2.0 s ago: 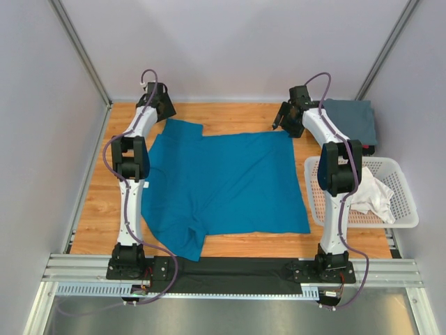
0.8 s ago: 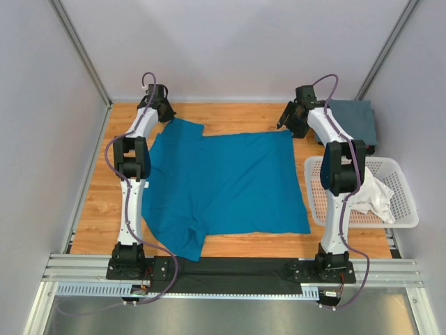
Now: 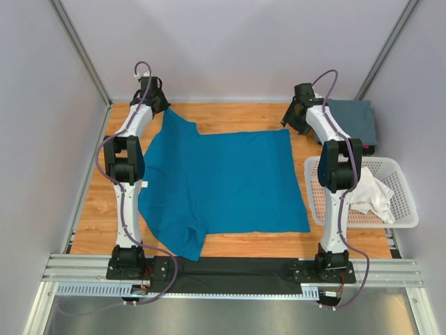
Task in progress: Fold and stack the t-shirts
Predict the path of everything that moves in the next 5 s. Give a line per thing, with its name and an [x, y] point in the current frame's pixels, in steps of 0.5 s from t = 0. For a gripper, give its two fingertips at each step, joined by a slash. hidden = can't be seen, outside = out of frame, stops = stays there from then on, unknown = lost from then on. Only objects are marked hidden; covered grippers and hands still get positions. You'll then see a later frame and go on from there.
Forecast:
teal t-shirt: [215, 184] [215, 182] [215, 182] [214, 179] [214, 176] [213, 174] [213, 175] [214, 178] [214, 180] [215, 182] [214, 184]
robot's left gripper: [166, 106]/[166, 106] [167, 103]/[167, 103] [167, 103]/[167, 103] [167, 103]/[167, 103] [170, 91]/[170, 91] [168, 91]/[168, 91] [168, 104]/[168, 104] [166, 112]/[166, 112] [165, 122]/[165, 122] [163, 135]/[163, 135] [159, 145]/[159, 145]
robot's right gripper: [287, 127]/[300, 133] [285, 127]/[296, 132] [286, 128]/[291, 130] [287, 128]/[287, 128] [287, 121]/[287, 121] [291, 122]/[291, 122] [294, 123]/[294, 123] [295, 129]/[295, 129] [296, 135]/[296, 135] [297, 134]/[297, 134] [298, 141]/[298, 141]

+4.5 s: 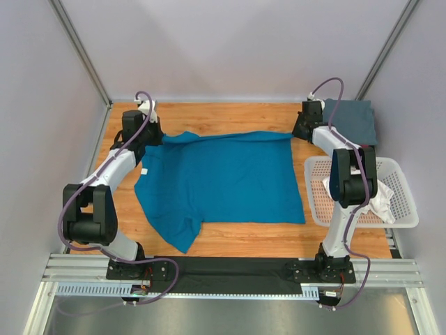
robot's left gripper: [163, 134]/[163, 134] [159, 144]/[159, 144] [158, 157]/[158, 157] [150, 155]/[150, 155] [148, 155]/[148, 155] [150, 160]/[150, 160] [148, 164]/[153, 165] [132, 139]/[155, 134] [141, 154]/[157, 147] [142, 154]/[153, 147] [145, 151]/[153, 146]
robot's right gripper: [297, 133]/[297, 133] [298, 140]/[298, 140] [297, 147]/[297, 147] [296, 150]/[296, 150] [295, 154]/[295, 154] [294, 157]/[294, 157] [288, 155]/[298, 157] [275, 134]/[287, 135] [246, 144]/[256, 145] [241, 143]/[249, 145] [241, 149]/[249, 150]

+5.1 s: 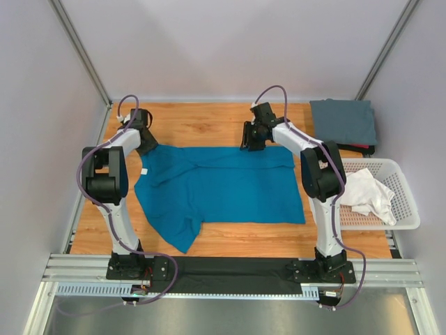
robot's left gripper: [146, 153]/[153, 148] [149, 151]/[149, 151] [144, 152]/[150, 148] [145, 158]/[150, 154] [148, 170]/[154, 163] [155, 179]/[162, 173] [150, 183]/[160, 173] [151, 180]/[156, 167] [154, 187]/[157, 175] [155, 181]/[155, 180] [154, 183]/[154, 183]

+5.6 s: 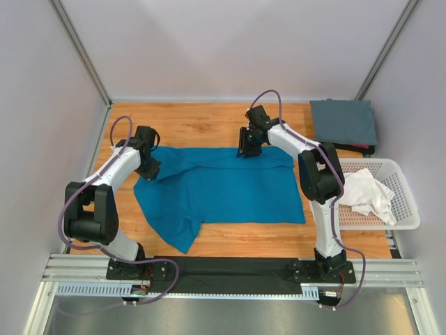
robot's left gripper: [154, 177]/[154, 177] [159, 179]/[159, 179] [164, 181]/[164, 181] [166, 182]/[166, 182] [169, 184]/[169, 184] [173, 186]/[173, 186] [173, 187]/[173, 187] [157, 177]/[173, 167] [147, 163]/[158, 152] [151, 160]/[158, 152] [155, 160]/[163, 153]
robot's right gripper: [238, 156]/[244, 157] [238, 156]/[244, 157] [238, 157]/[244, 157] [238, 157]/[244, 157] [238, 157]/[244, 157] [238, 157]/[244, 157] [238, 157]/[244, 157] [230, 158]/[237, 159] [179, 152]/[192, 150] [183, 165]/[195, 162] [181, 162]/[192, 159]

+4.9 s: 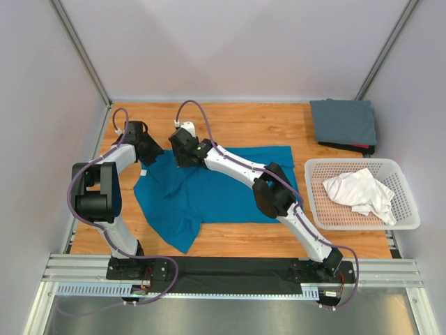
robot's left gripper: [156, 160]/[163, 153] [154, 162]/[161, 155] [153, 167]/[160, 160] [149, 168]/[156, 160] stops
robot's right gripper: [182, 162]/[193, 160] [184, 166]/[192, 163] [191, 169]/[196, 167] [197, 175]/[202, 172] [203, 182]/[208, 179] [172, 180]/[180, 175] [196, 185]/[206, 182] [200, 180]/[208, 178] [199, 184]/[205, 183] [202, 183]/[202, 183] [206, 179]/[206, 179]

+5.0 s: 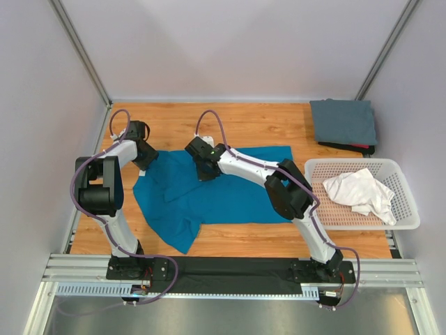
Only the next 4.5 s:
teal t-shirt: [213, 190] [213, 190] [213, 190] [213, 190] [213, 190] [212, 184] [211, 176] [210, 165] stops
robot's left gripper: [148, 167]/[155, 159] [148, 167]/[155, 159] [148, 167]/[155, 159] [144, 148]/[153, 140] [160, 157]/[164, 154] [159, 157]/[163, 154] [159, 141]/[162, 138] [161, 133]/[167, 128] [142, 131]/[155, 121] [150, 203]/[160, 191]
robot's right gripper: [206, 179]/[206, 179] [210, 176]/[210, 176] [205, 178]/[211, 177] [224, 152]/[229, 151] [262, 149]/[262, 149] [267, 153]/[267, 153] [264, 137]/[264, 137] [264, 130]/[266, 131] [260, 110]/[282, 116] [261, 169]/[283, 178]

